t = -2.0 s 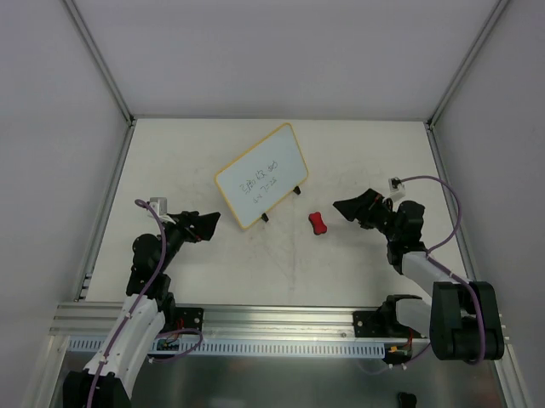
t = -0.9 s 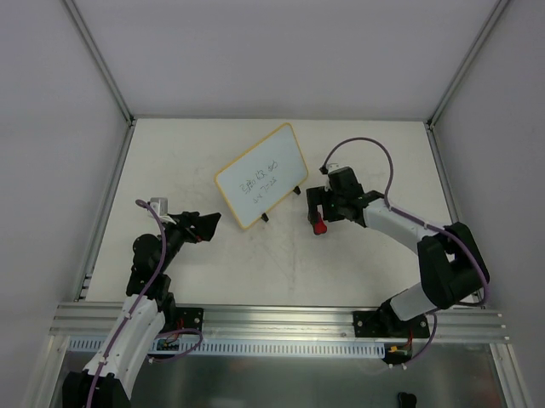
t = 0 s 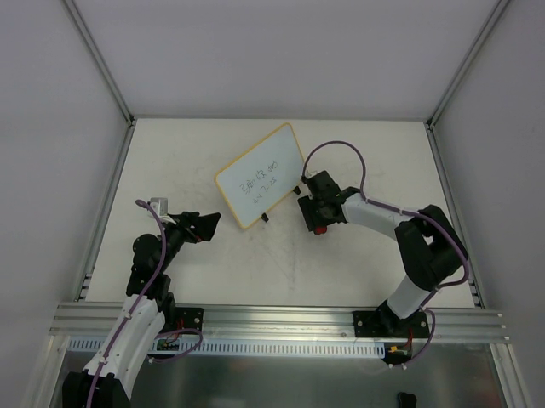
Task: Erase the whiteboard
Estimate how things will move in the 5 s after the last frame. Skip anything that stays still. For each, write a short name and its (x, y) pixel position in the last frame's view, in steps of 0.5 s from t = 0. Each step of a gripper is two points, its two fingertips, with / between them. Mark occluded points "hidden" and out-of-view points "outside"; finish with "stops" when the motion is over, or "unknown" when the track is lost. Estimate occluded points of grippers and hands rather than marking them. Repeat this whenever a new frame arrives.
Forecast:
red eraser: (318, 224) (318, 224) (318, 223) (299, 200) (274, 187) (262, 185) (251, 187) (243, 188) (240, 187) (241, 186) (245, 179)
left gripper: (221, 214)/(199, 212) (221, 214)/(199, 213) (221, 213)/(199, 212) (221, 207)/(200, 204) (232, 193)/(213, 190) (231, 186)/(215, 182) (231, 185)/(219, 182) (230, 183)/(222, 182) stops
right gripper: (309, 229)/(328, 224) (311, 229)/(325, 224) (312, 227)/(324, 223) (296, 202)/(305, 199) (271, 192)/(279, 184) (258, 189)/(267, 182) (248, 191)/(256, 184) (241, 193)/(249, 185) (238, 192)/(246, 184) (240, 191)/(247, 184) (242, 184)/(251, 177)

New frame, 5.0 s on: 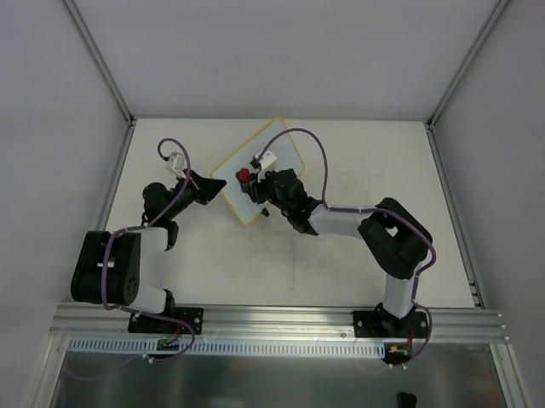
red eraser: (244, 179) (268, 164) (249, 183) (245, 189) (271, 175) (274, 173) (256, 195) (264, 194) (275, 161) (268, 158) (264, 160)
right gripper: (242, 184)/(250, 178) (264, 170)/(275, 163) (246, 188)/(255, 181) (242, 193)/(251, 186) (269, 180)/(277, 172) (273, 177)/(281, 169) (255, 200)/(263, 191) (262, 198)/(270, 189) (273, 166)/(281, 157) (267, 162)/(275, 153) (263, 164)/(271, 155)

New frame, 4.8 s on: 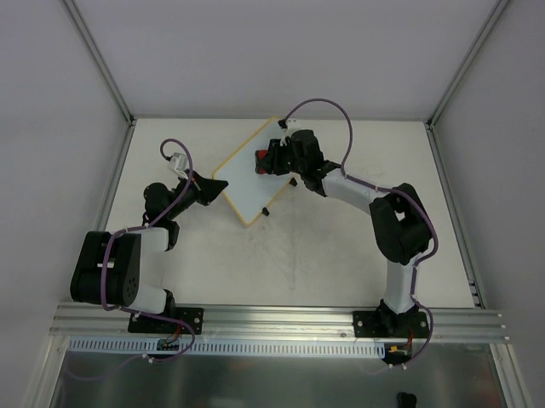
red eraser: (261, 161) (269, 159) (273, 159) (265, 170) (269, 189) (313, 208) (341, 224) (343, 227) stops
left gripper: (228, 183)/(226, 182) (228, 183)/(226, 182) (228, 183)/(225, 182) (227, 183)/(225, 182) (228, 183)/(225, 182) (229, 183)/(227, 182) (229, 183)/(227, 182) (229, 183)/(227, 182) (233, 185)/(220, 182) (231, 191)/(211, 186) (220, 200)/(197, 198)
right gripper: (261, 165)/(268, 156) (267, 162)/(275, 153) (271, 162)/(278, 153) (262, 173)/(270, 164) (267, 193)/(274, 185) (311, 211)/(318, 206) (335, 224)/(347, 223) (335, 227)/(351, 227) (334, 226)/(355, 226) (339, 221)/(357, 222) (343, 231)/(358, 233)

